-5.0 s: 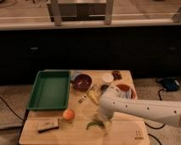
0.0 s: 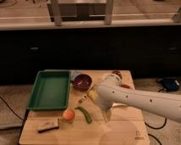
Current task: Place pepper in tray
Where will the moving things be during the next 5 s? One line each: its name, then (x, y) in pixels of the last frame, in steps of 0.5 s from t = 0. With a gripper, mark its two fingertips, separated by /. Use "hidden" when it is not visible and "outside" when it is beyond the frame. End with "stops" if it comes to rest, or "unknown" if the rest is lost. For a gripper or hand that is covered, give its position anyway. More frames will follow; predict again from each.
green chili pepper: (85, 114) (85, 114) (85, 114) (85, 114) (85, 114) (85, 114) (84, 114) (84, 113) (83, 112) (83, 111) (86, 105)
red-orange apple: (69, 115) (69, 115) (69, 115) (69, 115) (69, 115) (69, 115) (69, 115) (69, 116) (70, 120) (71, 123) (71, 124)
robot's right gripper: (107, 121)/(96, 103) (106, 121)/(96, 103) (103, 122)/(92, 104) (100, 123)/(90, 105) (95, 124)/(89, 105) (90, 124)/(86, 106) (88, 124)/(86, 106) (87, 121)/(86, 109) (87, 115)/(87, 113) (89, 113)/(89, 112) (95, 105)/(95, 104)

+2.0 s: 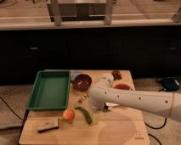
green chili pepper: (85, 114) (85, 114) (84, 114) (84, 113) (83, 112) (83, 111) (86, 105) (83, 103) (81, 102) (78, 101) (76, 99)
red-orange apple: (69, 115) (69, 115) (69, 115) (69, 116) (70, 120) (71, 123) stops
robot's right gripper: (95, 124)/(89, 105) (90, 124)/(86, 106) (88, 124)/(86, 106) (87, 121)/(86, 109) (87, 115)/(87, 113) (89, 113)/(89, 112) (95, 105)/(95, 104) (92, 100)/(91, 99) (87, 96)/(86, 94) (85, 94)/(85, 93) (83, 93)/(83, 91)

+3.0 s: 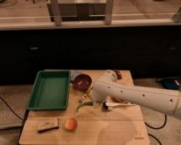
green chili pepper: (86, 105) (83, 103) (81, 102) (78, 101) (76, 99) (73, 98) (71, 97) (68, 95) (66, 94) (64, 93) (61, 91)
robot's right gripper: (95, 105)/(95, 104) (92, 100)/(91, 99) (87, 96)/(86, 94) (85, 94)/(85, 93) (83, 93)/(83, 91) (81, 91)/(80, 90) (77, 90)/(77, 89) (74, 89)/(73, 88) (72, 88)/(71, 87) (70, 88)/(69, 87) (69, 87)/(68, 86)

